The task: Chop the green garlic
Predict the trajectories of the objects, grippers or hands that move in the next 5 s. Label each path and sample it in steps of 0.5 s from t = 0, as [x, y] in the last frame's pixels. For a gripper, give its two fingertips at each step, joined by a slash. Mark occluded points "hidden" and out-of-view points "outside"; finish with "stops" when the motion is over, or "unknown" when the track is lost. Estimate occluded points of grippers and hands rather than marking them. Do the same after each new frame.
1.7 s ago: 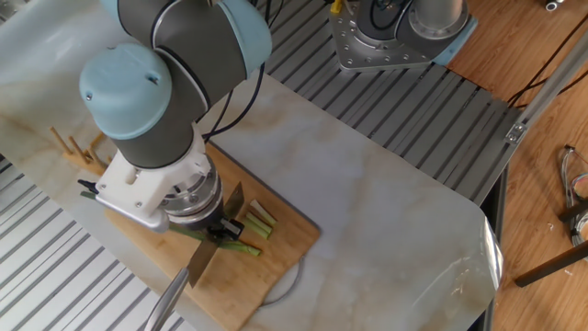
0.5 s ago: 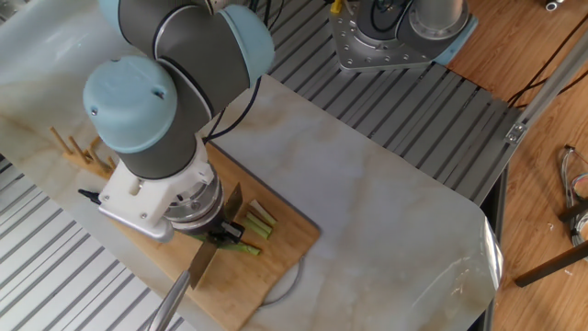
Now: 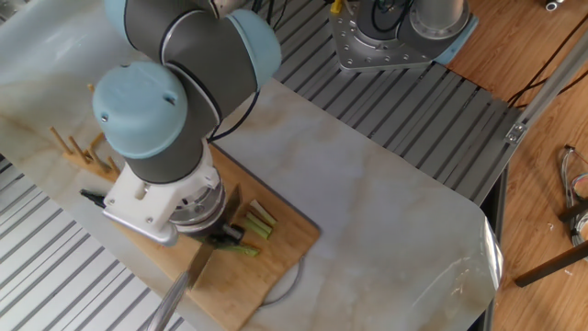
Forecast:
gripper: [214, 239]/[214, 239] [214, 237]/[213, 237] [214, 239]/[213, 239] [213, 240]/[212, 240] [209, 244]/[208, 243] [208, 242]/[208, 241] [210, 234]/[210, 234] [216, 234]/[216, 234] [218, 228]/[218, 228] [219, 232]/[218, 232] [218, 237]/[217, 237]

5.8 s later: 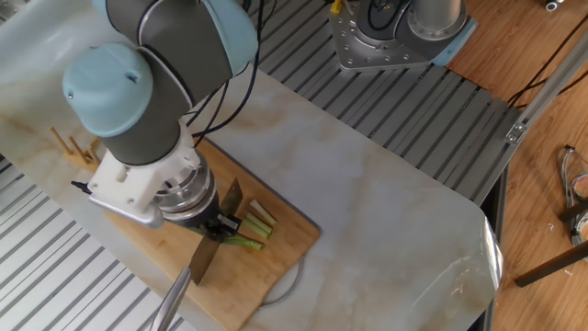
gripper: [215, 232]/[214, 231] [216, 241]/[216, 241] [212, 245]/[211, 245] [211, 249]/[210, 248] [212, 243]/[211, 243] [216, 236]/[215, 236] [217, 234]/[216, 233] [218, 231]/[217, 230] [218, 233]/[217, 233] [215, 239]/[214, 239] [213, 241]/[212, 241]

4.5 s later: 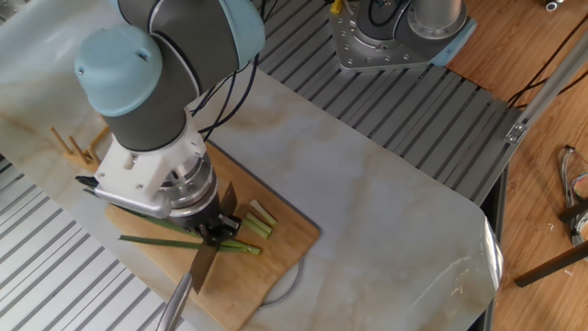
steel kitchen knife: [197, 259] [197, 260] [194, 258] [192, 256] stops
long green garlic stalk: [175, 232] [175, 232] [174, 231] [170, 229] [168, 228] [165, 228] stops
gripper: [215, 239]/[214, 239] [213, 241]/[212, 241] [207, 232]/[207, 232] [211, 234]/[210, 233] [211, 236]/[210, 235] [208, 236]/[208, 236] stops

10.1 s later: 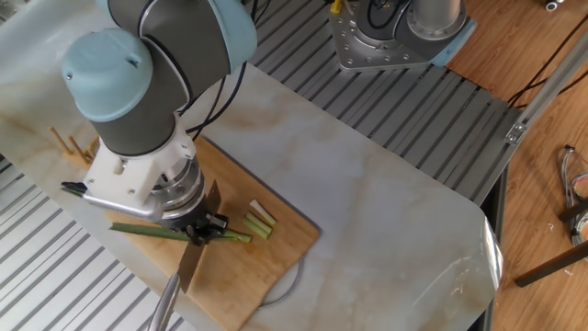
gripper: [201, 239]/[200, 239] [203, 242]/[202, 242] [204, 244]/[203, 244] [204, 251]/[203, 250] [202, 250]/[201, 250] [203, 245]/[202, 245] [201, 241]/[200, 241] [201, 241]/[200, 240] [200, 234]/[199, 233] [203, 239]/[202, 238] [200, 244]/[199, 244]

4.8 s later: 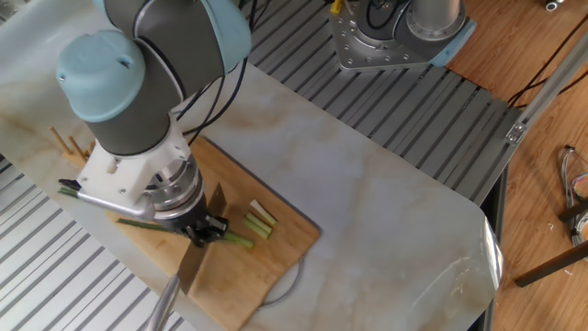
gripper: [202, 239]/[201, 239] [200, 249]/[199, 249] [199, 254]/[198, 253] [197, 249]/[196, 249] [199, 248]/[198, 248] [203, 248]/[202, 248] [202, 249]/[201, 249] [201, 251]/[200, 251] [201, 252]/[201, 252] [200, 248]/[199, 248] [201, 247]/[201, 247]

